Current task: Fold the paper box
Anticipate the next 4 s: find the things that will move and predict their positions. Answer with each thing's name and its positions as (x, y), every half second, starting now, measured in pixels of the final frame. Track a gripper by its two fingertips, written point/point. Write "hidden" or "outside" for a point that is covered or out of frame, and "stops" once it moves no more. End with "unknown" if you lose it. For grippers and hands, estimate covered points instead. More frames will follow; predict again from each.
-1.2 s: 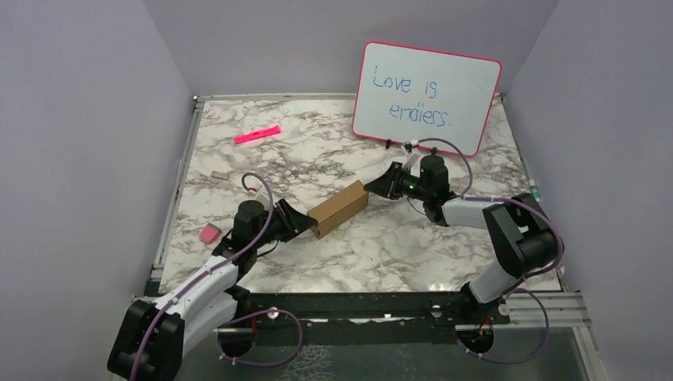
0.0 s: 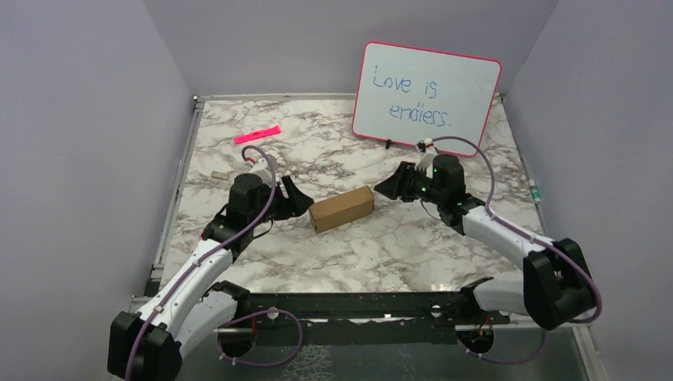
brown cardboard box: (342, 209) (342, 209) (342, 209) (343, 208) (350, 208) (355, 214) (354, 220) stops
robot's left gripper: (297, 202)/(313, 200) (314, 189)/(335, 202) (335, 185)/(352, 207) (344, 193)/(352, 207) (359, 192)/(363, 207) (363, 204)/(364, 225) (362, 197)/(372, 227) (287, 147)/(320, 158) (224, 178)/(259, 175)
robot's right gripper: (376, 187)/(385, 187) (405, 185)/(428, 182) (427, 197)/(453, 192) (427, 198)/(453, 193) (435, 198)/(462, 193) (440, 197)/(467, 194) (443, 198)/(471, 196) (456, 193)/(485, 194) (459, 192)/(490, 193)

